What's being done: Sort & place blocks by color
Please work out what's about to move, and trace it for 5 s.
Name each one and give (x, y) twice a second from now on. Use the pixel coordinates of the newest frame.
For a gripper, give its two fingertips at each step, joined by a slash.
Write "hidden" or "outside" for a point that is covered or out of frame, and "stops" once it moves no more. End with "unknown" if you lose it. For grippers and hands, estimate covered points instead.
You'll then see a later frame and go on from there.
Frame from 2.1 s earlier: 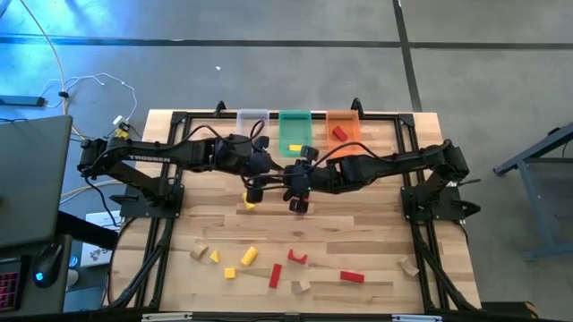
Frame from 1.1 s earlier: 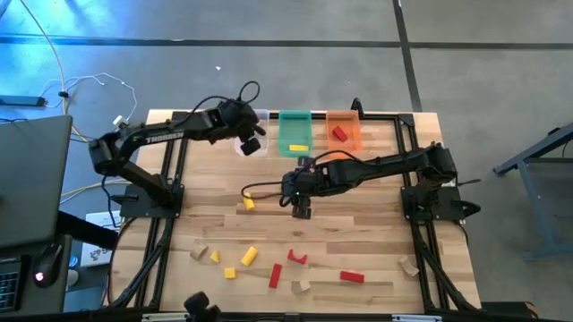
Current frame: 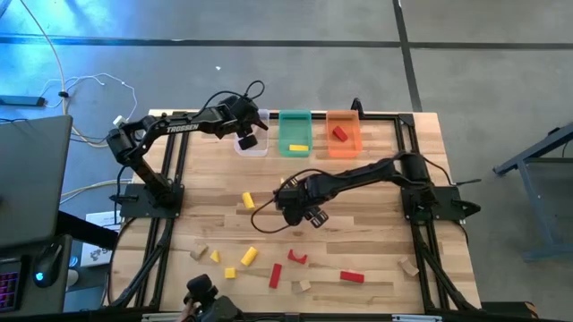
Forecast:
long red block: hidden hidden hidden hidden hidden hidden (338, 136) (343, 125) (342, 131) (342, 137) (341, 143)
robot's left gripper: (245, 119)/(247, 125) (246, 120)/(250, 129) (247, 119)/(251, 129) (242, 131)/(247, 142) (243, 151)/(245, 162) (243, 168)/(243, 180) (248, 176)/(243, 187) (250, 180)/(243, 190) (252, 183)/(245, 193) (252, 188)/(245, 197) (251, 192)/(243, 200)
robot's right gripper: (303, 210)/(295, 201) (306, 207)/(297, 199) (307, 210)/(298, 203) (307, 209)/(304, 205) (305, 201)/(304, 197) (309, 166)/(309, 161) (325, 132)/(327, 129) (335, 120)/(338, 117) (335, 123)/(339, 121) (333, 128)/(341, 124) (331, 134)/(339, 129)

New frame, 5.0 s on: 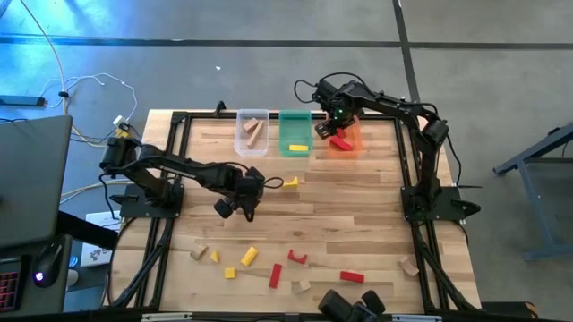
robot's left gripper: (251, 192)/(243, 200) (251, 196)/(244, 204) (249, 199)/(246, 204) (268, 192)/(266, 197) (282, 165)/(281, 171) (291, 135)/(292, 141) (290, 128)/(292, 134) (293, 132)/(295, 138) (290, 133)/(292, 139) (291, 129)/(296, 138) (288, 144)/(291, 154)
robot's right gripper: (331, 134)/(339, 129) (335, 139)/(342, 134) (334, 148)/(340, 141) (327, 172)/(331, 163) (329, 183)/(334, 173) (339, 191)/(346, 182) (332, 207)/(340, 198) (335, 233)/(343, 224) (339, 249)/(347, 241) (339, 260)/(347, 251) (342, 273)/(350, 261)

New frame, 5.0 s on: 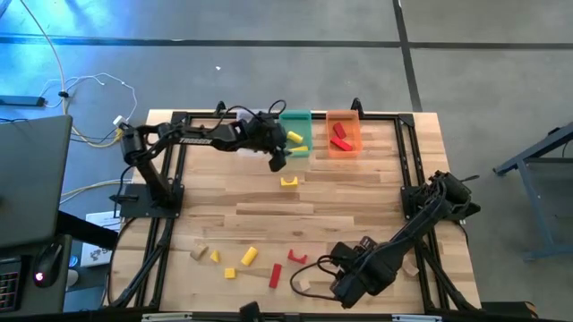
red rectangular block: hidden hidden hidden hidden hidden (318, 258) (303, 238) (300, 232) (291, 211) (279, 186) (275, 166)
robot's left gripper: (288, 144)/(291, 154) (290, 180)/(290, 192) (284, 200)/(283, 213) (279, 216)/(276, 228) (272, 226)/(267, 239) (282, 232)/(277, 246) (293, 227)/(289, 242) (297, 227)/(293, 242) (297, 225)/(296, 231) (284, 197)/(284, 202) (267, 160)/(268, 164)
robot's right gripper: (342, 273)/(350, 261) (352, 285)/(355, 270) (354, 284)/(358, 270) (355, 283)/(357, 276) (354, 278)/(356, 274) (321, 261)/(323, 257) (307, 239)/(308, 235) (305, 235)/(306, 231) (304, 234)/(306, 229) (302, 235)/(306, 222) (303, 233)/(308, 221)

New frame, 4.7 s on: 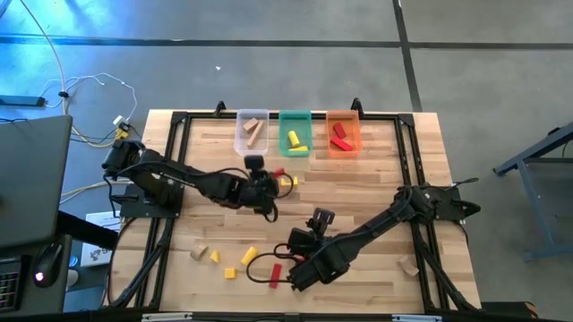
red rectangular block: (275, 175) (274, 160) (276, 151) (272, 156) (260, 161) (258, 168) (256, 173) (256, 175) (256, 174) (256, 174) hidden
robot's left gripper: (273, 173)/(273, 178) (267, 152)/(269, 156) (277, 153)/(277, 158) (265, 152)/(266, 157) (255, 159)/(256, 164) (254, 162)/(254, 167) (255, 169)/(256, 174) (255, 169)/(256, 174) (256, 170)/(256, 175) (257, 170)/(258, 175) (255, 165)/(258, 177)
robot's right gripper: (302, 235)/(306, 222) (305, 226)/(310, 214) (301, 206)/(305, 195) (302, 196)/(303, 184) (297, 175)/(298, 163) (279, 172)/(279, 160) (272, 174)/(271, 162) (275, 176)/(275, 164) (264, 178)/(263, 166) (264, 176)/(264, 172) (267, 173)/(267, 169)

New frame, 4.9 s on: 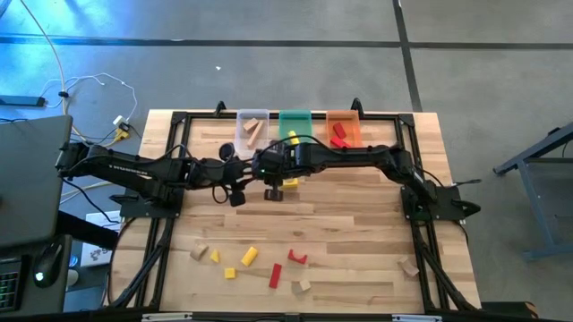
robot's left gripper: (256, 166)/(258, 176) (249, 168)/(253, 181) (239, 162)/(245, 174) (237, 162)/(244, 174) (237, 162)/(243, 174) (238, 165)/(244, 177) (239, 166)/(244, 177) (241, 181)/(246, 192) (243, 195)/(247, 207) (245, 204)/(248, 216) (244, 214)/(247, 226)
robot's right gripper: (265, 175)/(266, 171) (289, 162)/(290, 158) (297, 156)/(298, 153) (312, 142)/(314, 139) (321, 135)/(323, 132) (334, 127)/(336, 124) (340, 129)/(344, 127) (339, 130)/(346, 123) (338, 132)/(345, 124) (332, 133)/(339, 125) (323, 146)/(330, 138)

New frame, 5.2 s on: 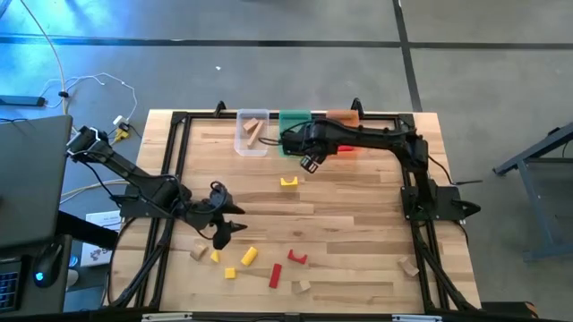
robot's left gripper: (245, 213)/(247, 227) (241, 233)/(240, 246) (235, 246)/(233, 259) (226, 245)/(224, 259) (222, 240)/(221, 256) (224, 251)/(224, 267) (230, 265)/(229, 280) (232, 268)/(231, 283) (234, 267)/(234, 276) (230, 261)/(231, 267) (235, 221)/(236, 228)
robot's right gripper: (321, 151)/(328, 142) (312, 164)/(318, 156) (306, 165)/(313, 156) (305, 165)/(311, 156) (304, 165)/(311, 156) (302, 164)/(309, 156) (301, 165)/(308, 157) (300, 169)/(307, 160) (301, 176)/(307, 167) (306, 196)/(311, 185) (305, 197)/(309, 187)

